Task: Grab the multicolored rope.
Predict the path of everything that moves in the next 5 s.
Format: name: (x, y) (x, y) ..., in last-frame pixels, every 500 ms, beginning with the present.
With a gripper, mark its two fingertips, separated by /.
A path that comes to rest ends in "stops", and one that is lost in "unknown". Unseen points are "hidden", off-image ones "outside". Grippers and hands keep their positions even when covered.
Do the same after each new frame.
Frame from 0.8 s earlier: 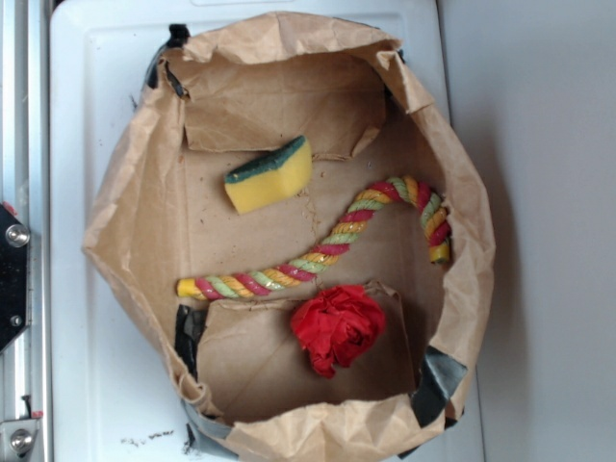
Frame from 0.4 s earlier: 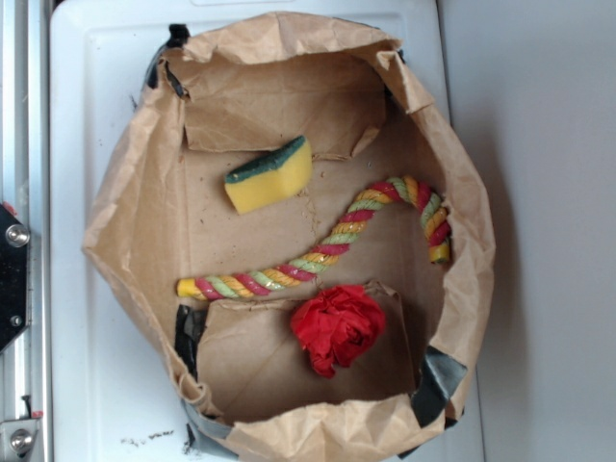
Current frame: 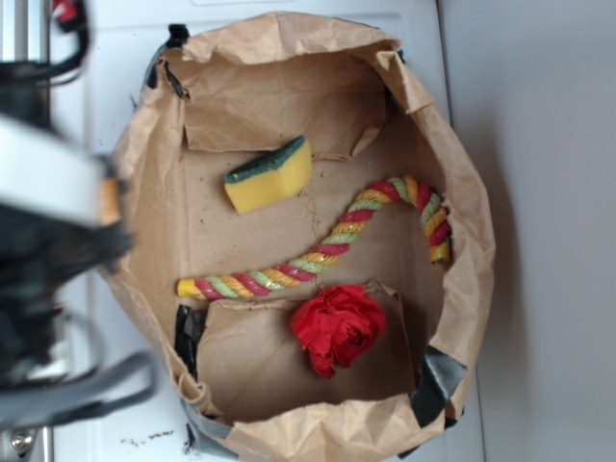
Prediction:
black robot gripper: (43, 183)/(34, 269) (179, 184)/(169, 271) (314, 185)/(304, 273) (296, 195)/(287, 278) (292, 206)/(282, 283) (293, 211)/(284, 284) (293, 215)/(283, 283) (297, 219)/(288, 279) (293, 235)/(288, 265) (317, 224)/(315, 253) (362, 195)/(360, 244)

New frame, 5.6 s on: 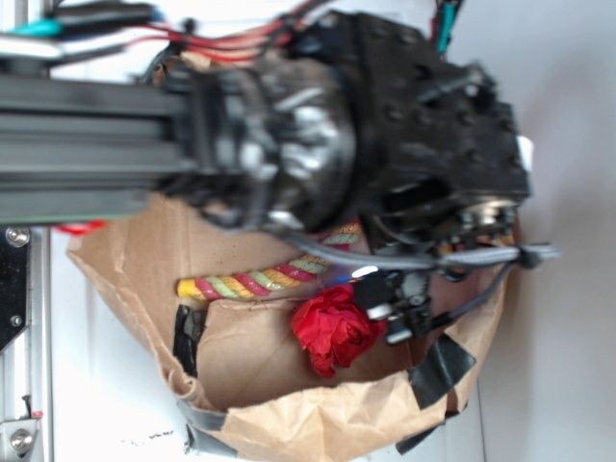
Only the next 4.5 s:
multicolored twisted rope: (332, 243) (332, 243) (332, 242) (333, 241) (336, 242) (340, 244) (345, 246) (342, 246) (317, 254) (287, 264)
red crumpled paper flower: (338, 327) (339, 326) (340, 325) (341, 324) (342, 324) (341, 324) (340, 324) (338, 325) (329, 335) (319, 348)
black robot gripper: (416, 160)/(414, 233) (414, 165)/(414, 234) (409, 169)/(409, 234) (401, 171)/(399, 231) (405, 177)/(401, 225) (406, 187)/(403, 224) (408, 196)/(405, 223) (394, 192)/(393, 215) (363, 194)/(362, 218) (329, 200)/(329, 225)

